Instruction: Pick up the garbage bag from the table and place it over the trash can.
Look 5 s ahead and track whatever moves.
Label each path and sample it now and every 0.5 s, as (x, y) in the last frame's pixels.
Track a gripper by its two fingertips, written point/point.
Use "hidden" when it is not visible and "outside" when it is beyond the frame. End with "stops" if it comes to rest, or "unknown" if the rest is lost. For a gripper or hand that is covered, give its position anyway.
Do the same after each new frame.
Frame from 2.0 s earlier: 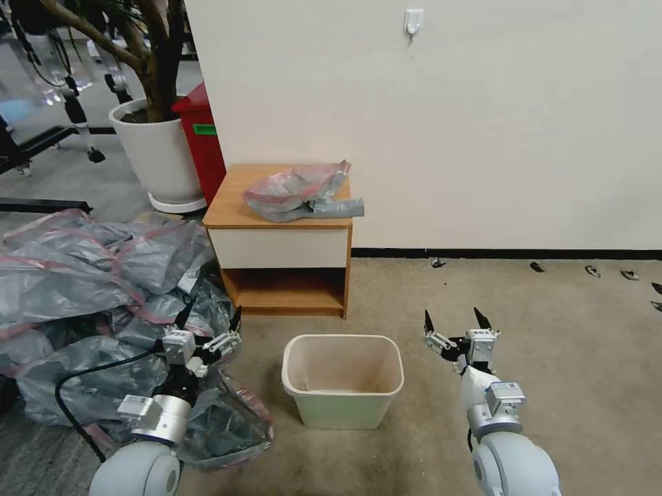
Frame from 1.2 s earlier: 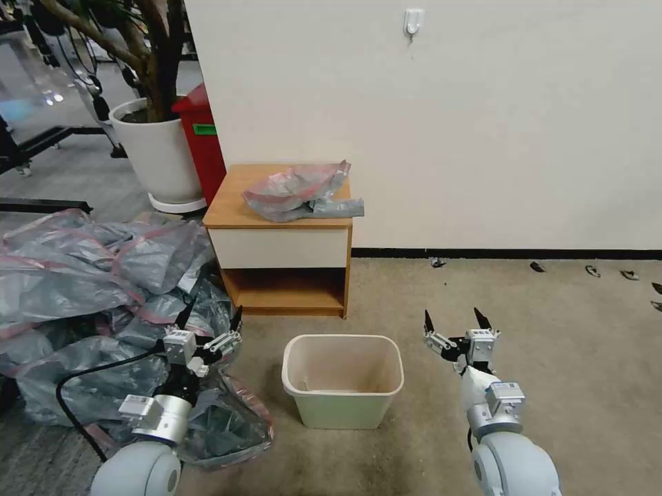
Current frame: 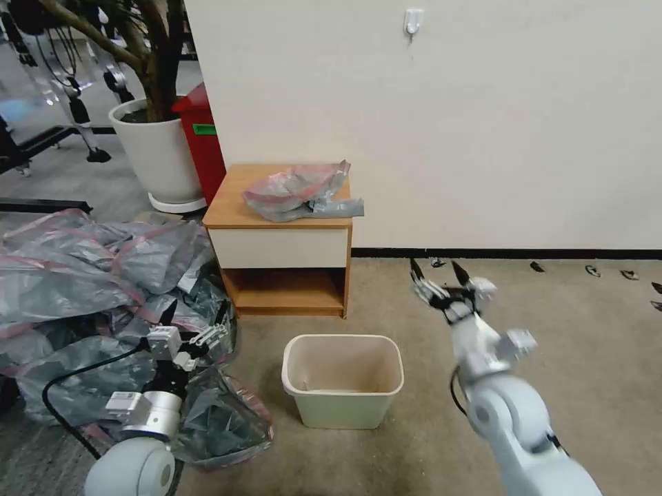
gray garbage bag with pink drawstring: (300, 193) (300, 193) (300, 193) (300, 193) (300, 193) (299, 192) (300, 192) (300, 199) (293, 239) (302, 302) (292, 328)
robot's left gripper: (177, 303)/(225, 302) (177, 306)/(224, 305) (175, 309)/(222, 308) (174, 311)/(221, 309) (178, 314)/(225, 311) (183, 319)/(230, 316) (181, 319)/(228, 317) (181, 319)/(228, 317) (173, 318)/(220, 314) (155, 315)/(203, 309) (159, 313)/(206, 306)
robot's right gripper: (452, 262)/(412, 258) (400, 242)/(375, 224) (387, 232)/(364, 214) (373, 224)/(350, 206) (365, 219)/(346, 203) (360, 210)/(351, 203) (354, 207)/(354, 207) (357, 209)/(356, 208) (349, 247)/(349, 247) (350, 333)/(350, 333) (356, 360)/(356, 360)

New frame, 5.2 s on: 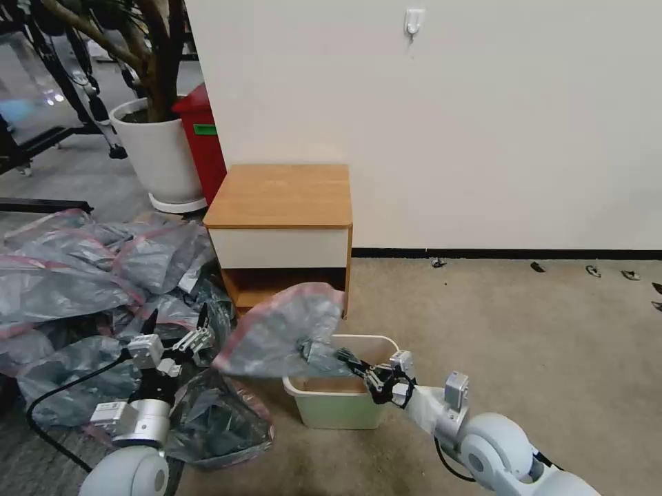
gray garbage bag with pink drawstring: (287, 335) (280, 352) (285, 352) (291, 352) (294, 352) (296, 351) (294, 352) (293, 352) stops
cream plastic trash can: (342, 380) (342, 380) (342, 380) (342, 380) (342, 380) (342, 380) (342, 380) (342, 379) (337, 375) (333, 371) (329, 367)
robot's left gripper: (158, 312)/(206, 306) (159, 313)/(207, 307) (171, 313)/(218, 310) (178, 299)/(227, 299) (251, 318)/(292, 319) (259, 331)/(297, 332) (265, 343)/(301, 344) (264, 348)/(298, 352) (274, 350)/(300, 354) (291, 354)/(296, 355) (274, 331)/(278, 331)
robot's right gripper: (348, 360)/(348, 360) (352, 354)/(349, 356) (374, 336)/(353, 346) (402, 309)/(369, 321) (432, 302)/(398, 307) (432, 306)/(399, 311) (434, 310)/(401, 315) (436, 310)/(403, 315) (435, 309)/(402, 316) (434, 307)/(400, 314) (429, 295)/(385, 297)

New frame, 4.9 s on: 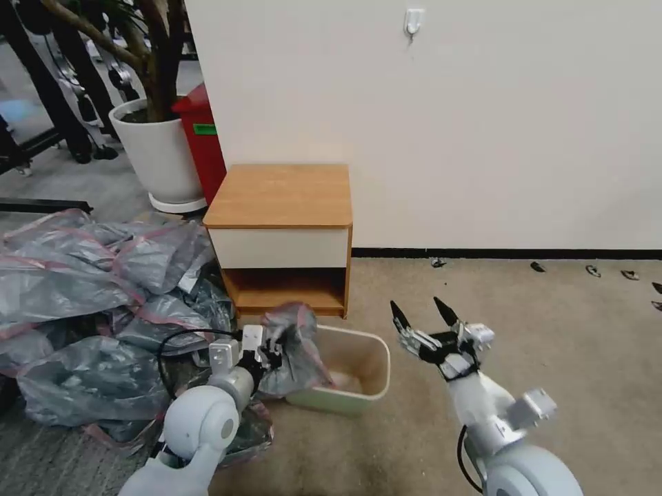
gray garbage bag with pink drawstring: (290, 351) (285, 350) (281, 349) (278, 348) (278, 349) (280, 349) (290, 348) (308, 339) (322, 336) stops
cream plastic trash can: (330, 368) (328, 364) (325, 361) (324, 359) (323, 359) (322, 359) (325, 359) (325, 351) (324, 343) stops
robot's left gripper: (281, 340)/(285, 340) (265, 326)/(269, 326) (266, 330)/(270, 330) (266, 331)/(271, 331) (266, 332)/(270, 331) (266, 333)/(270, 333) (268, 335)/(272, 335) (265, 328)/(269, 328) (267, 319)/(271, 319) stops
robot's right gripper: (436, 302)/(395, 305) (353, 332)/(310, 351) (319, 331)/(277, 350) (314, 332)/(277, 349) (305, 336)/(286, 345) (297, 338)/(297, 338) (314, 315)/(314, 315) (364, 297)/(364, 297) (394, 299)/(394, 299) (421, 301)/(403, 308) (434, 278)/(395, 293)

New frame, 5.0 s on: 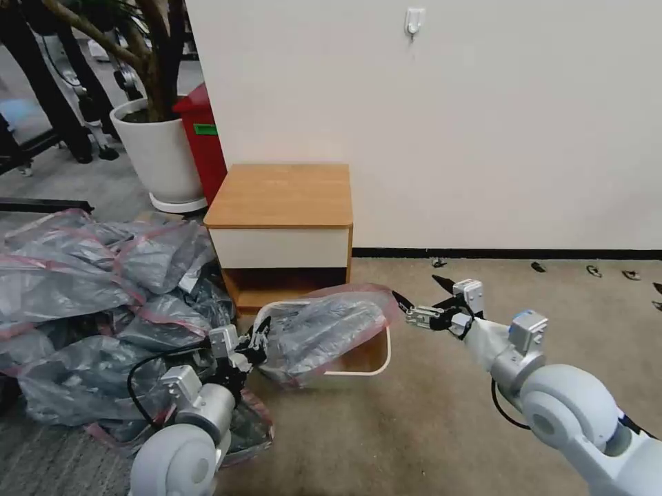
gray garbage bag with pink drawstring: (323, 333) (318, 322) (323, 320) (329, 324) (329, 325) (325, 323) (319, 318) (317, 316) (318, 310) (324, 312) (330, 321)
cream plastic trash can: (323, 339) (318, 332) (323, 326) (328, 329) (327, 330) (323, 327) (316, 324) (312, 324) (310, 319) (318, 321) (325, 328)
robot's left gripper: (267, 319)/(270, 318) (258, 312)/(262, 311) (265, 312)/(269, 311) (272, 316)/(276, 315) (271, 315)/(274, 314) (268, 315)/(272, 314) (257, 315)/(260, 314) (254, 318)/(257, 316) (259, 321)/(261, 319) (267, 327)/(269, 325) (273, 333)/(275, 330)
robot's right gripper: (434, 278)/(395, 293) (398, 311)/(360, 311) (372, 334)/(332, 336) (359, 332)/(328, 331) (345, 330)/(334, 330) (336, 331)/(336, 331) (337, 334)/(336, 334) (355, 335)/(355, 335) (374, 336)/(374, 337) (393, 334)/(371, 345) (430, 287)/(397, 288)

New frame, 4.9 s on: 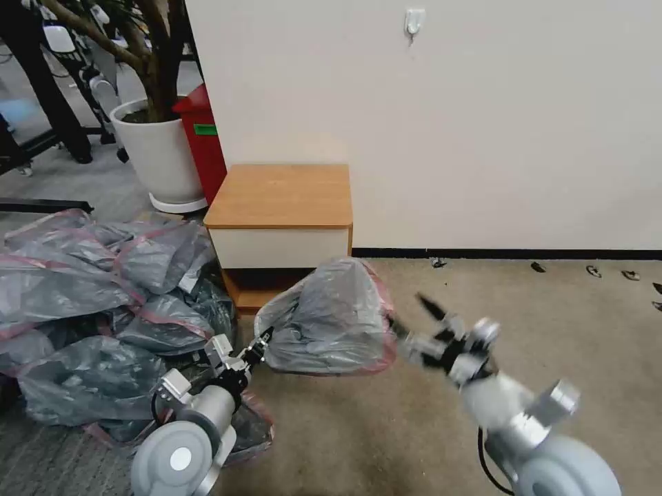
gray garbage bag with pink drawstring: (328, 320) (338, 325) (341, 327) (341, 327) (343, 327) (354, 325) (358, 326) (362, 326) (349, 328) (329, 343) (333, 366)
cream plastic trash can: (323, 328) (332, 330) (335, 330) (336, 330) (338, 331) (350, 330) (355, 328) (359, 328) (347, 329) (329, 343) (333, 366)
robot's left gripper: (271, 332)/(273, 330) (278, 330)/(281, 328) (280, 331)/(282, 329) (280, 332)/(282, 330) (283, 334)/(285, 332) (295, 337)/(297, 335) (300, 337)/(302, 335) (302, 335)/(305, 333) (297, 336)/(299, 334) (273, 341)/(276, 339) (279, 346)/(283, 346)
robot's right gripper: (421, 294)/(388, 305) (420, 299)/(393, 291) (406, 298)/(387, 293) (399, 294)/(394, 293) (398, 292)/(398, 292) (409, 284)/(409, 284) (419, 289)/(419, 289) (430, 304)/(430, 304) (438, 308)/(431, 308) (462, 269)/(428, 277) (380, 300)/(373, 308)

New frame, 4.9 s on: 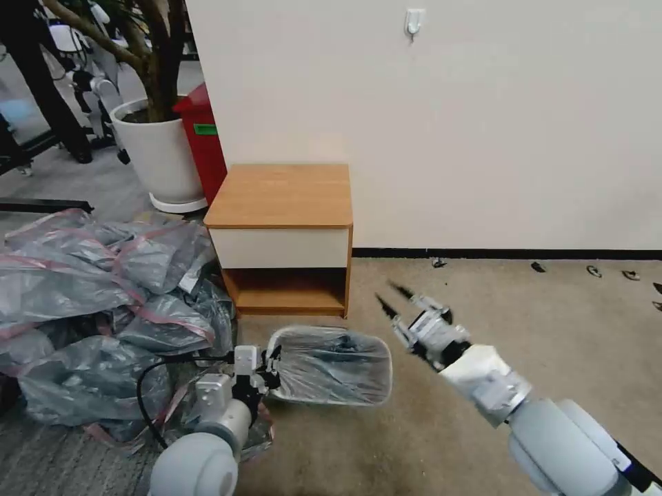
gray garbage bag with pink drawstring: (329, 366) (349, 369) (367, 381) (384, 390) (380, 387) (365, 379) (349, 371) (345, 399) (351, 405) (353, 398) (352, 398)
cream plastic trash can: (329, 366) (349, 369) (367, 381) (384, 390) (380, 387) (365, 380) (349, 373) (345, 401) (351, 407) (353, 402) (353, 402)
robot's left gripper: (275, 347)/(279, 347) (293, 345)/(297, 345) (315, 356)/(319, 357) (328, 359)/(332, 360) (330, 361)/(334, 362) (298, 360)/(302, 360) (295, 364)/(299, 363) (292, 383)/(295, 382) (285, 388)/(303, 385) (271, 379)/(310, 375) (234, 330)/(279, 334)
robot's right gripper: (390, 283)/(379, 296) (367, 352)/(367, 352) (363, 367)/(363, 367) (372, 375)/(372, 375) (373, 377)/(373, 377) (369, 365)/(369, 365) (378, 307)/(360, 321) (399, 303)/(360, 329) (407, 303)/(366, 332) (409, 304)/(366, 331) (479, 335)/(428, 336)

